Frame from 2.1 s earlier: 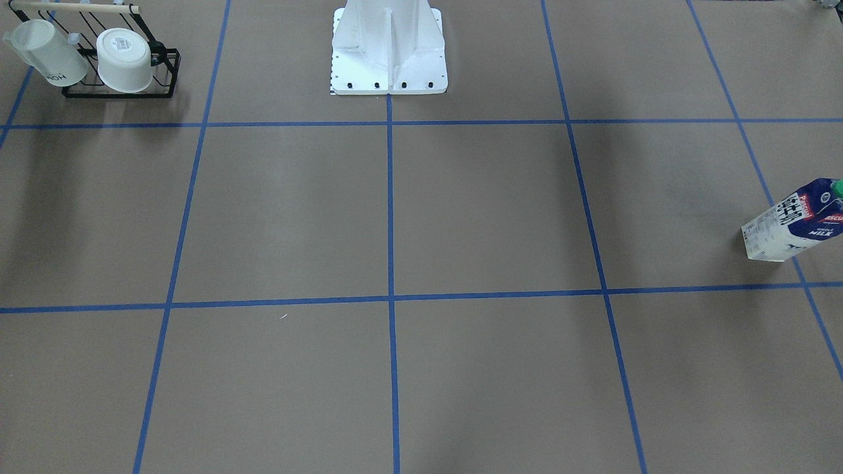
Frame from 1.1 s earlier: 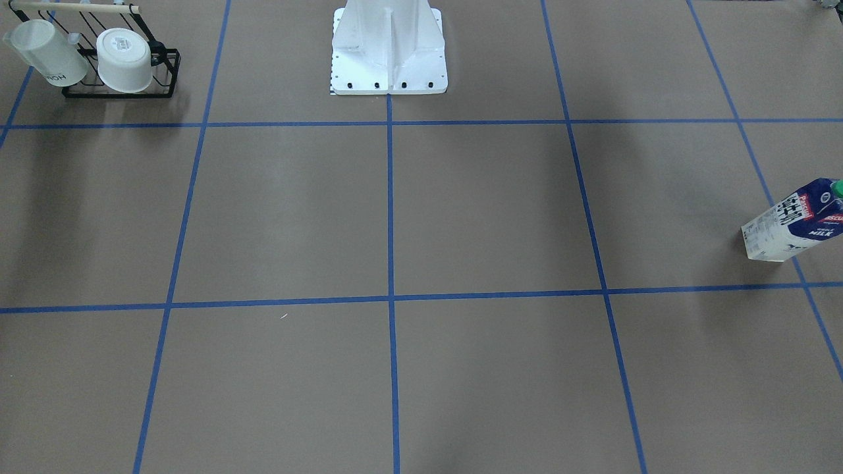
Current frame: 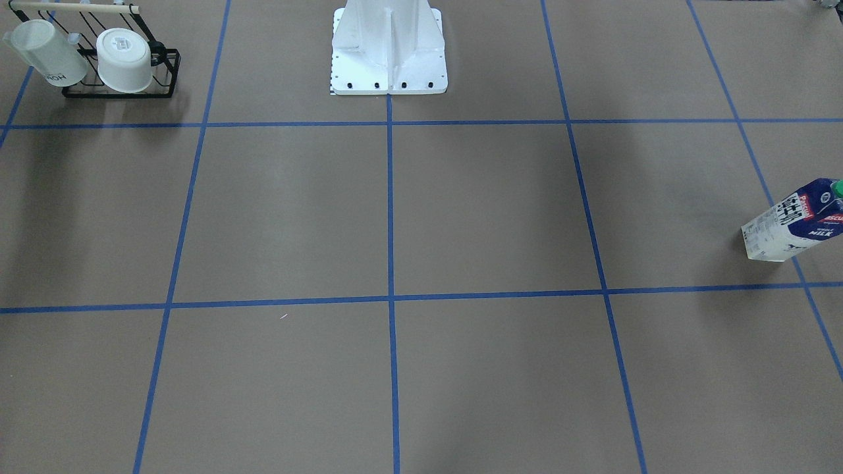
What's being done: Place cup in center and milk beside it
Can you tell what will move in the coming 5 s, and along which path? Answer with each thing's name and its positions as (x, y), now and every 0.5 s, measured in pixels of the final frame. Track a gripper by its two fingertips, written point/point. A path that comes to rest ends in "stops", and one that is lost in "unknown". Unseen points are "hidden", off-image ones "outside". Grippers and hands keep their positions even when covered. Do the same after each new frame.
white mug: hidden hidden hidden hidden hidden hidden hidden hidden hidden (351, 219) (383, 211)
left gripper: outside outside outside outside outside outside outside outside outside (358, 208)/(373, 202) (391, 201)/(405, 196)

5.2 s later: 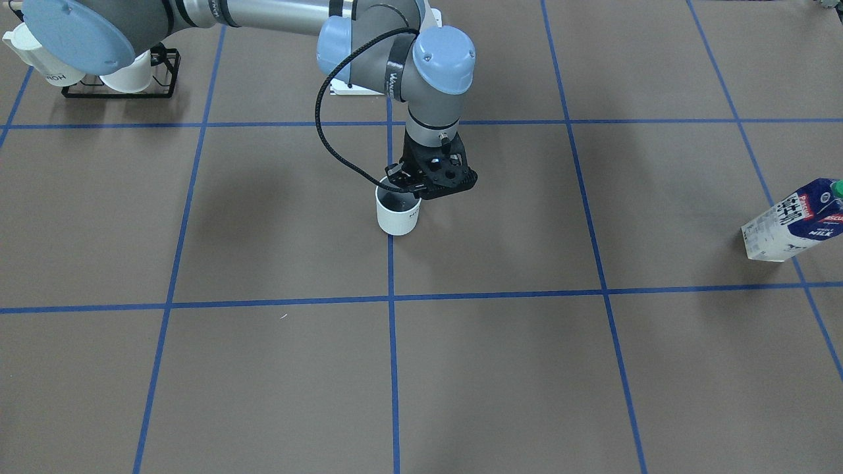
left gripper: (407, 198)/(420, 194) (400, 198)/(429, 189) (393, 198)/(438, 184) outside outside outside outside outside outside outside outside
right gripper: outside outside outside outside outside outside outside outside outside (816, 192)/(842, 195) (800, 198)/(842, 200)

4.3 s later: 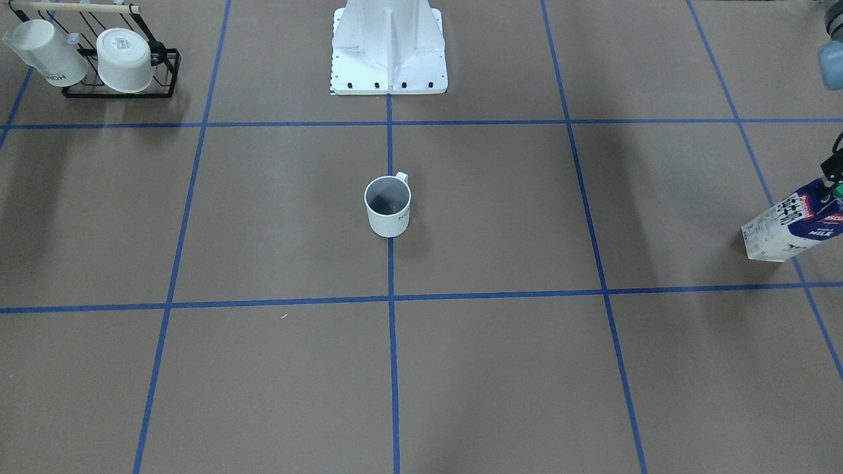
blue and white milk carton: (796, 221) (796, 221) (794, 223) (791, 227) (787, 226) (746, 217) (628, 192) (525, 175) (485, 177) (458, 183) (446, 186)
right gripper: (823, 190)/(842, 192) (807, 195)/(842, 198) (798, 201)/(842, 203) (801, 206)/(842, 206) (800, 205)/(841, 204) (759, 194)/(801, 192) (635, 169)/(677, 165) (523, 153)/(561, 147) (478, 157)/(515, 149) (449, 164)/(484, 157) (433, 168)/(473, 162)

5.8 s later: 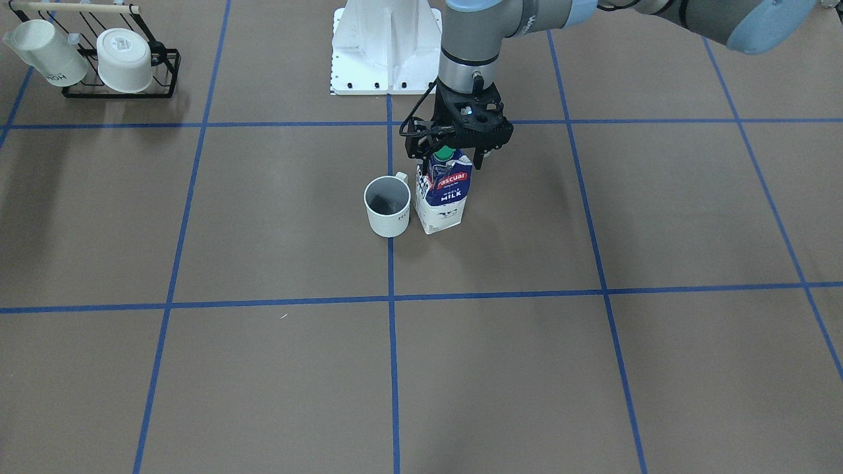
right gripper: (423, 170)/(478, 167) (454, 162)/(513, 164) (485, 155)/(548, 160) outside outside outside outside outside outside outside outside

